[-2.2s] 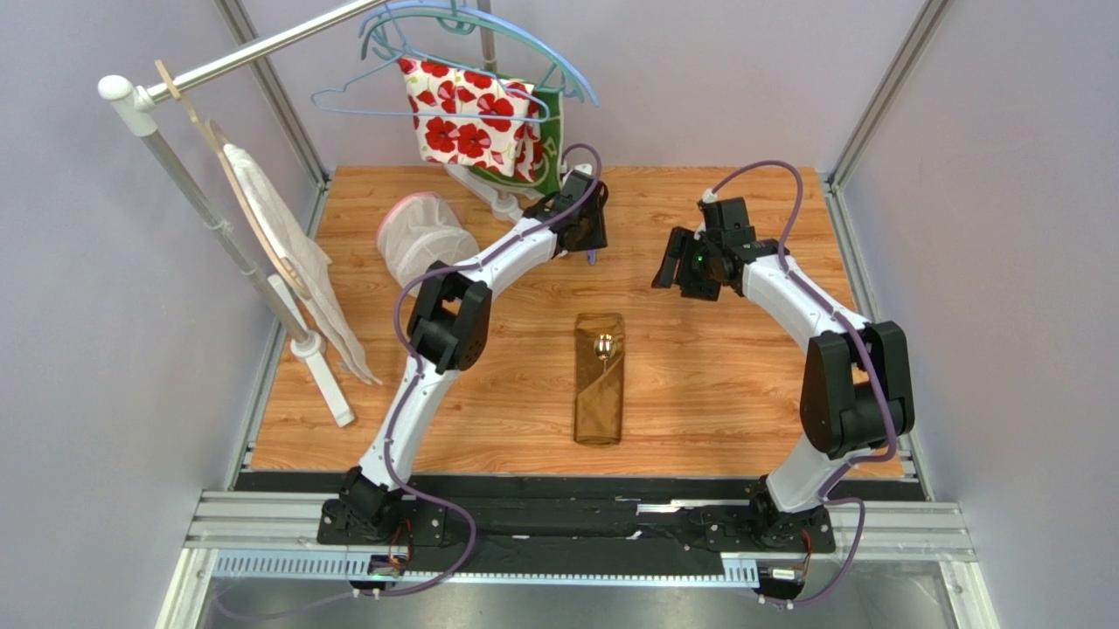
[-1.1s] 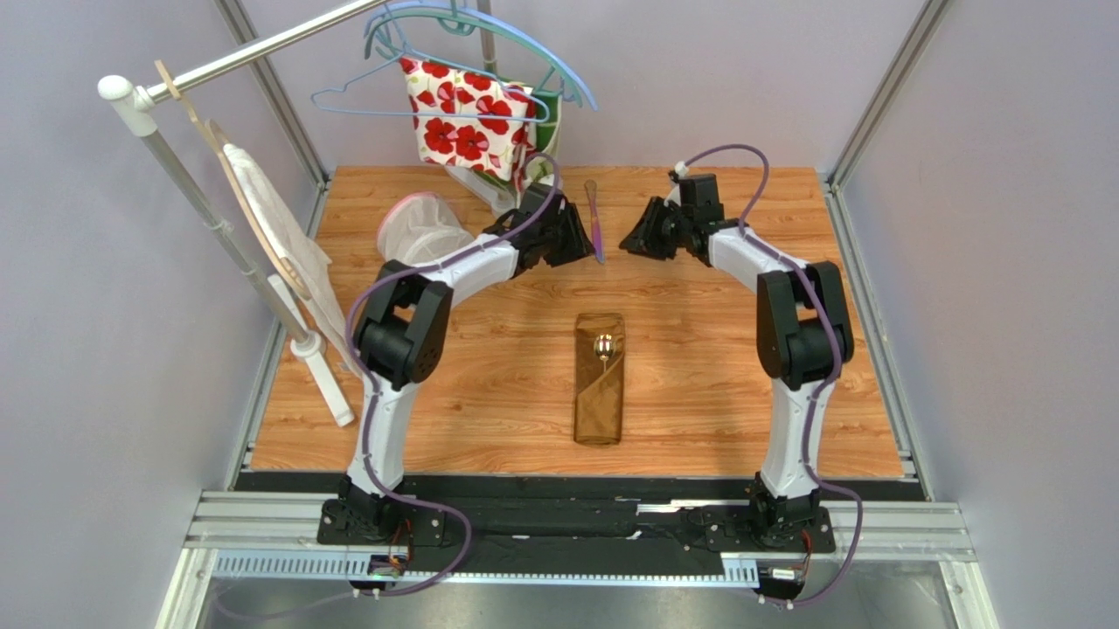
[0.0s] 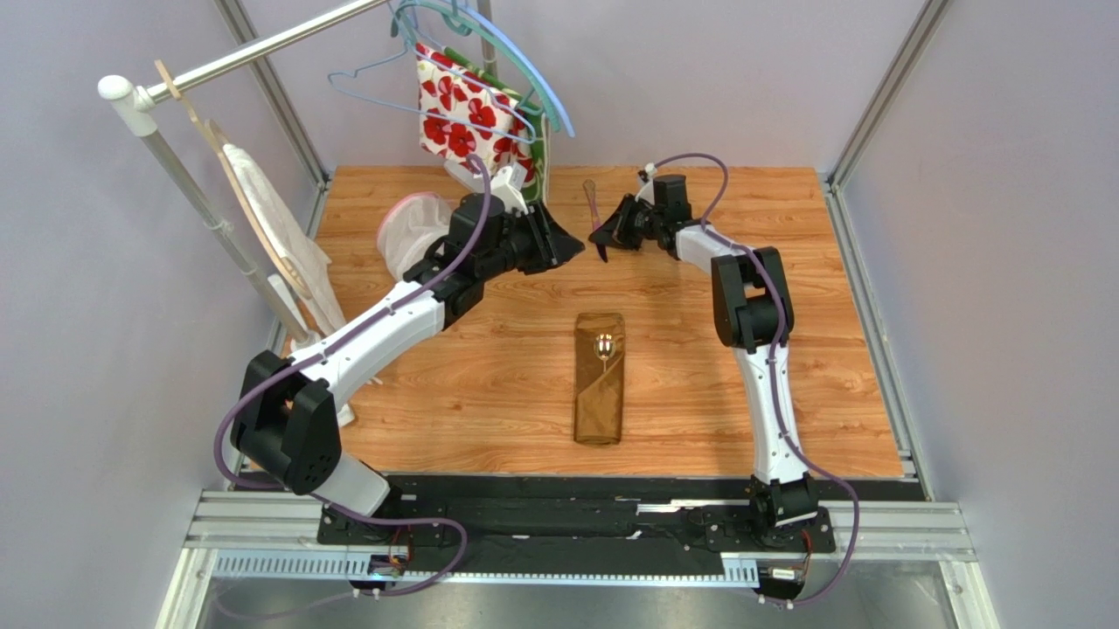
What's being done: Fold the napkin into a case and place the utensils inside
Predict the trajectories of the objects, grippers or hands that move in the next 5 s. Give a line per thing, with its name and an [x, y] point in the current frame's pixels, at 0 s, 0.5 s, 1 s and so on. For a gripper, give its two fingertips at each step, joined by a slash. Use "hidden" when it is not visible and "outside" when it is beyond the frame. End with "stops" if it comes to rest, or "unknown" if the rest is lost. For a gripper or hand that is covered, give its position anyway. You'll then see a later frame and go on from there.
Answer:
iridescent purple knife: [596, 222] [596, 222] [596, 222] [596, 221] [596, 220] [596, 221] [596, 222] [600, 223] [619, 247] [637, 274] [637, 276]
robot's right gripper: [593, 238]/[594, 238] [596, 237]/[597, 237] [602, 230]/[602, 230] [602, 239]/[602, 240] [614, 266]/[614, 266] [616, 241]/[637, 246] [593, 247]/[623, 241] [609, 249]/[615, 247] [625, 273]/[630, 272] [656, 359]/[680, 355] [626, 260]/[658, 255]

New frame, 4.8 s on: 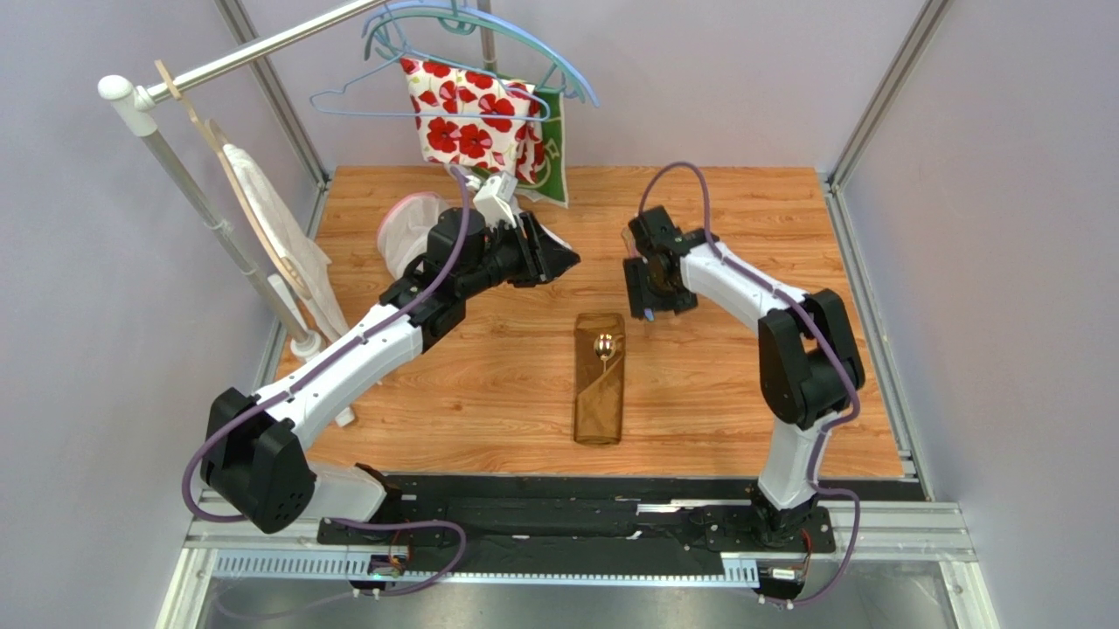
iridescent purple knife: [638, 276] [636, 276] [636, 276] [637, 278] [640, 288] [645, 303] [647, 308] [648, 313] [642, 326] [635, 325] [630, 341]
robot's left gripper: [565, 259]/[579, 257] [566, 260]/[580, 258] [566, 262]/[580, 260] [565, 262]/[579, 260] [578, 270]/[600, 264] [600, 284]/[619, 272] [610, 278]/[627, 265] [624, 274]/[639, 260] [635, 277]/[635, 277] [641, 258]/[641, 258] [635, 272]/[635, 272]
robot's right gripper: [645, 318]/[678, 312] [622, 257]/[650, 251] [630, 258]/[643, 255] [631, 262]/[639, 261] [639, 275]/[640, 275] [642, 285]/[643, 285] [642, 283]/[642, 282] [639, 286]/[640, 286] [637, 286]/[643, 285] [638, 326]/[665, 328] [617, 348]/[633, 348]

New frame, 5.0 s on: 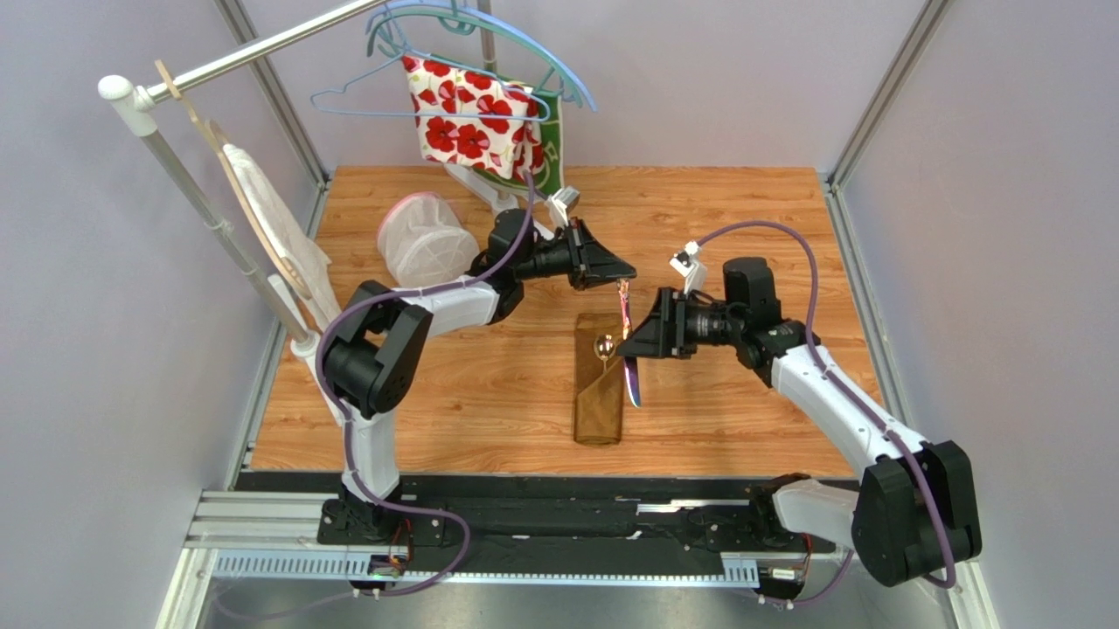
iridescent purple knife: [629, 342] [610, 352] [573, 418] [582, 447] [562, 395] [536, 316] [529, 282] [527, 276] [525, 275] [528, 276] [562, 273]
robot's left gripper: [635, 271]/[635, 271] [557, 258]/[574, 261] [516, 367]/[533, 380] [528, 399]/[533, 407] [527, 387]/[527, 387] [502, 328]/[502, 328] [491, 299]/[491, 299] [491, 299]/[491, 299] [489, 301]/[489, 301] [484, 310]/[501, 317] [495, 352]/[504, 352]
robot's right gripper: [615, 351]/[630, 351] [603, 375]/[604, 375] [586, 460]/[586, 459] [586, 478]/[586, 478] [585, 458]/[594, 439] [601, 316]/[633, 340] [575, 270]/[597, 299] [560, 243]/[577, 269] [549, 250]/[558, 264] [552, 247]/[554, 251] [574, 229]/[579, 231]

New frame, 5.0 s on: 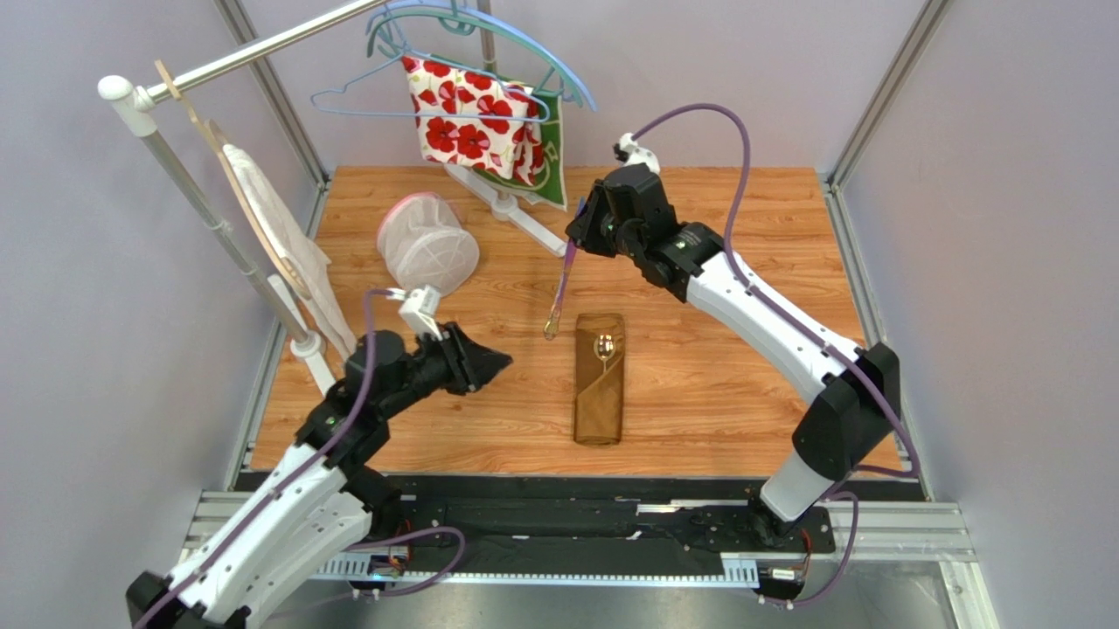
iridescent purple knife: [565, 273] [587, 304] [589, 313] [584, 323] [582, 333] [584, 342] [588, 359] [591, 370] [594, 377] stops
robot's left gripper: [504, 358]/[511, 358] [580, 407]/[580, 407] [600, 412]/[600, 412] [594, 425]/[594, 425] [592, 430]/[592, 430] stops
robot's right gripper: [574, 230]/[579, 231] [584, 264]/[590, 263] [585, 271]/[591, 271] [581, 281]/[587, 280] [579, 292]/[584, 291] [579, 305]/[585, 304] [586, 324]/[591, 324] [589, 341]/[594, 340] [591, 350]/[597, 349] [599, 358]/[605, 358] [592, 359]/[614, 359]

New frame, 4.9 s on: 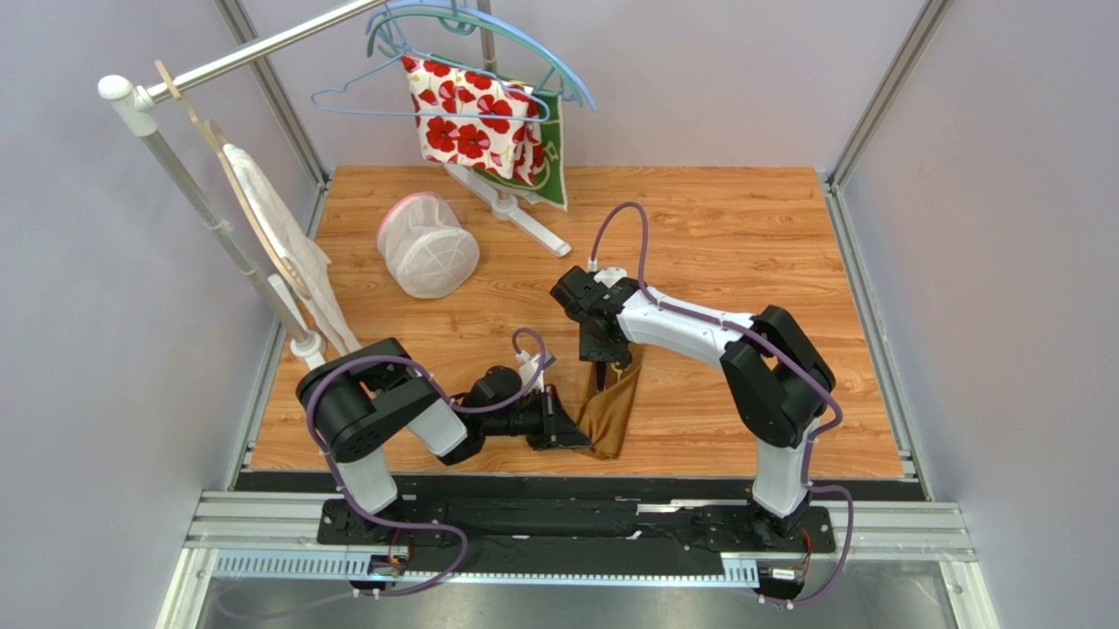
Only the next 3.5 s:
robot's left gripper: [590, 439]/[590, 439] [586, 432]/[586, 432] [587, 364]/[587, 364] [584, 350]/[584, 350] [594, 333]/[594, 333] [593, 336]/[593, 336] [603, 335]/[603, 335] [593, 334]/[593, 334]
robot's right gripper: [595, 359]/[612, 359] [587, 353]/[631, 352] [651, 347]/[672, 352] [656, 353]/[658, 353] [652, 353]/[654, 354] [648, 350]/[649, 350] stops

